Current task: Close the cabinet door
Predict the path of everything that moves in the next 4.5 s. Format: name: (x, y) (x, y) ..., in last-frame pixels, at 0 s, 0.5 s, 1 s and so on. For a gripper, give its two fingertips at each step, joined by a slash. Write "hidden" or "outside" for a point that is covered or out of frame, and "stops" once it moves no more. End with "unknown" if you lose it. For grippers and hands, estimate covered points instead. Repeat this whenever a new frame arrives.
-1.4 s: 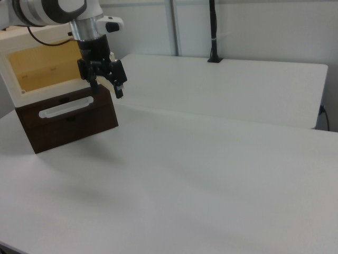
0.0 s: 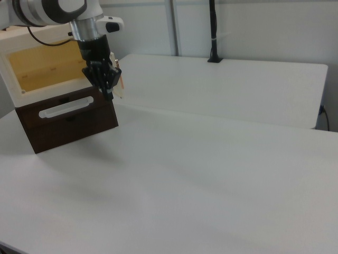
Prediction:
cream cabinet door with orange handle: (102, 66) (102, 66) (101, 67) (99, 68) (96, 69) (89, 70) (72, 68) (55, 66) (50, 66) (50, 66)
gripper: (111, 100)/(109, 100) (110, 87)/(110, 87) (117, 50)/(117, 50) (116, 44)/(116, 44) (106, 53)/(106, 53) (91, 57)/(90, 56) (60, 56)/(59, 56) (39, 59)/(39, 59) (62, 67)/(62, 67) (101, 86)/(101, 86)

